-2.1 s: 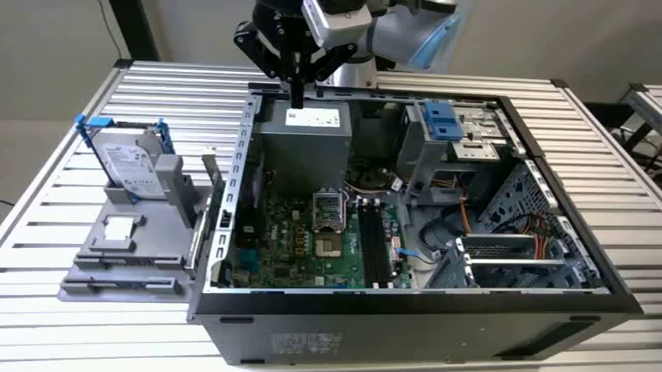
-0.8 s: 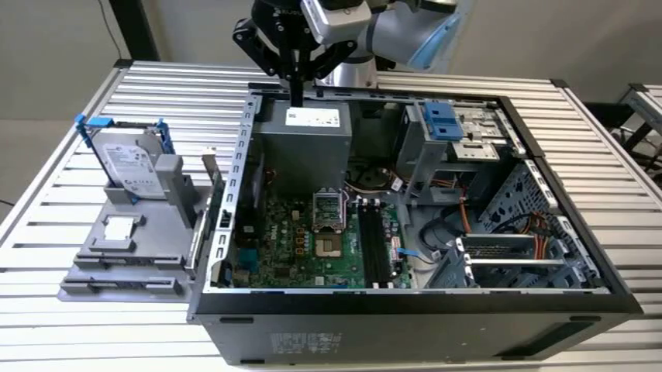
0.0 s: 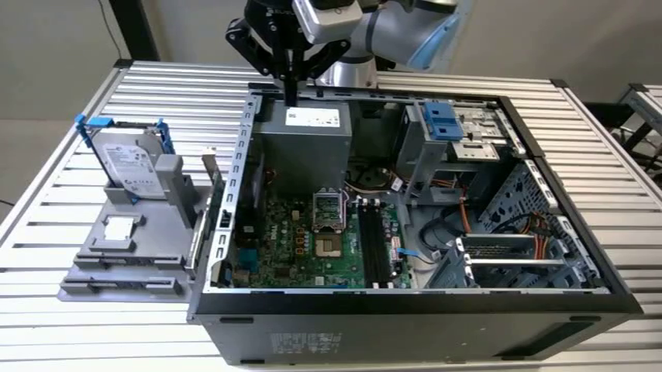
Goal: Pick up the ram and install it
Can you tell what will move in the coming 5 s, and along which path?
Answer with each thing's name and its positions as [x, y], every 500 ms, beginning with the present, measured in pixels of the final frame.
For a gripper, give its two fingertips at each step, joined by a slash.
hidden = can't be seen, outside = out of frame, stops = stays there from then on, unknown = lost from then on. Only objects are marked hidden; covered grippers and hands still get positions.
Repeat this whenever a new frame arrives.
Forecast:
gripper: [293, 102]/[293, 102] [288, 102]/[288, 102] [283, 102]/[283, 102] [274, 102]/[274, 102] [265, 101]/[265, 101] [254, 101]/[254, 101] [243, 101]/[243, 101] [233, 100]/[233, 100] [223, 100]/[223, 100] [214, 100]/[214, 100] [205, 99]/[205, 99]

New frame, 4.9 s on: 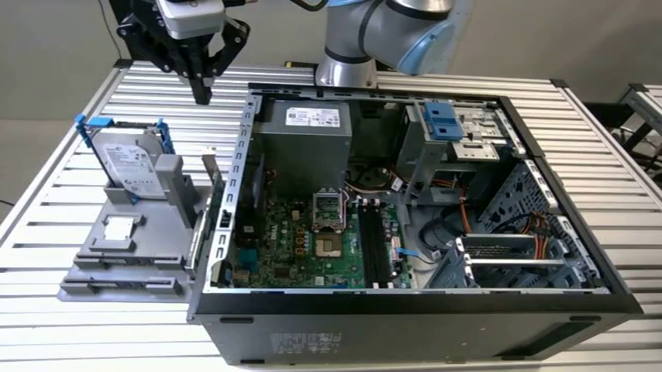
gripper: [206, 99]/[206, 99] [198, 99]/[198, 99] [188, 99]/[188, 99] [177, 98]/[177, 98] [167, 98]/[167, 98] [156, 98]/[156, 98] [146, 97]/[146, 97] [134, 97]/[134, 97] [123, 97]/[123, 97] [112, 96]/[112, 96] [102, 96]/[102, 96]

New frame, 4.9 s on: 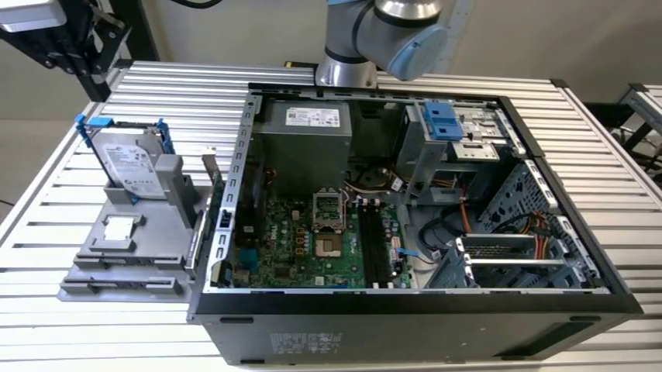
gripper: [104, 96]/[104, 96] [99, 96]/[99, 96] [98, 96]/[98, 96] [97, 98]/[97, 98] [96, 101]/[96, 101] [95, 104]/[95, 104] [95, 105]/[95, 105] [93, 107]/[93, 107] [91, 111]/[91, 111] [88, 117]/[88, 117] [83, 124]/[83, 124]

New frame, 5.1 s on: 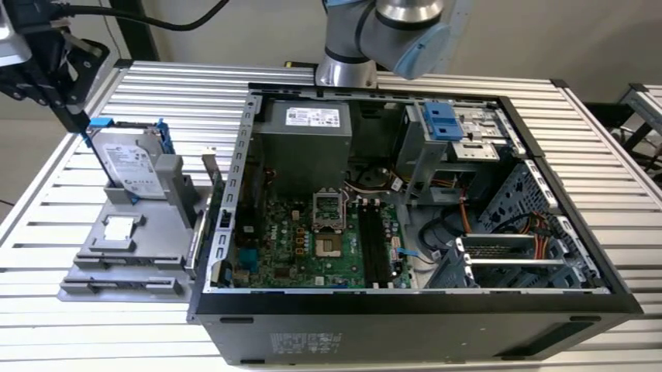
gripper: [82, 126]/[82, 126] [76, 136]/[76, 136] [69, 148]/[69, 148] [63, 159]/[63, 159] [57, 170]/[57, 170] [54, 173]/[54, 173] stops

